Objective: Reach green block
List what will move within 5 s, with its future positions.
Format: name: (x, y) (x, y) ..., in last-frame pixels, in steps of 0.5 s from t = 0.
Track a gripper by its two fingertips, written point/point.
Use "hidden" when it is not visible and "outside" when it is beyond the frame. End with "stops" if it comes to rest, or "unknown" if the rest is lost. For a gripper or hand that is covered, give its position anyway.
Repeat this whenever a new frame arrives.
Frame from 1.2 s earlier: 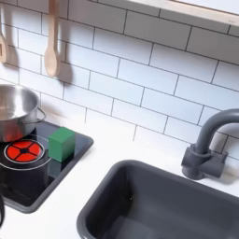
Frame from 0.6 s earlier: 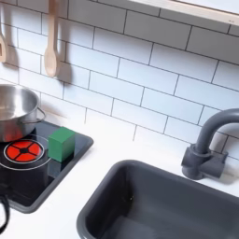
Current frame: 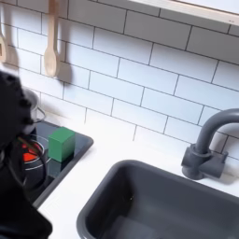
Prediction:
gripper: outside outside/(42, 219) (7, 178)/(49, 190) (15, 157)/(53, 167) (25, 146)/(60, 156) (29, 137)/(62, 146) (32, 130)/(63, 138) (32, 126)/(63, 134) (36, 130)/(65, 138) (38, 135)/(66, 143) (40, 138)/(67, 146)

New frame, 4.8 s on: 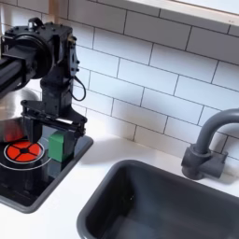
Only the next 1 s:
gripper: (40, 137)/(67, 144) (41, 141)/(68, 149) (49, 148)/(76, 156)

